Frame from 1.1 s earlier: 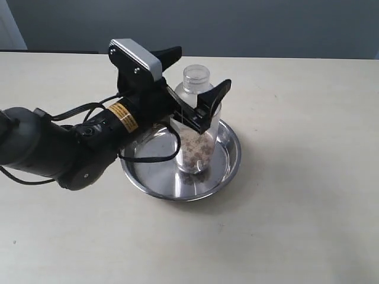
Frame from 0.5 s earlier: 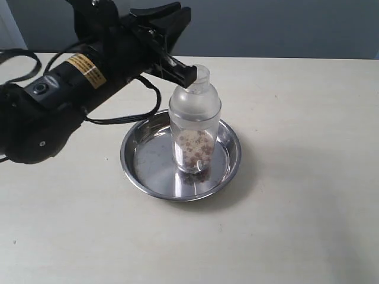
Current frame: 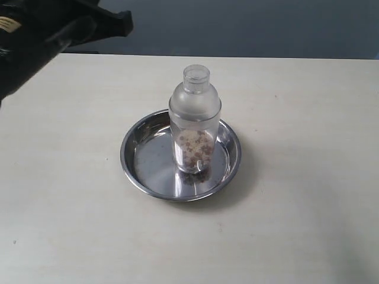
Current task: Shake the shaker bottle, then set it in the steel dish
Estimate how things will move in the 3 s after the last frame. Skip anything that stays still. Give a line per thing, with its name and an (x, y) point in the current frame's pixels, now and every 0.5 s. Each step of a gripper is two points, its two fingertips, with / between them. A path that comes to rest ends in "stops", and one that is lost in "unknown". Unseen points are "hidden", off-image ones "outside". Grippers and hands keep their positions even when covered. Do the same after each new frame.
robot's left gripper: outside (50, 31)/(50, 31) outside outside outside outside outside

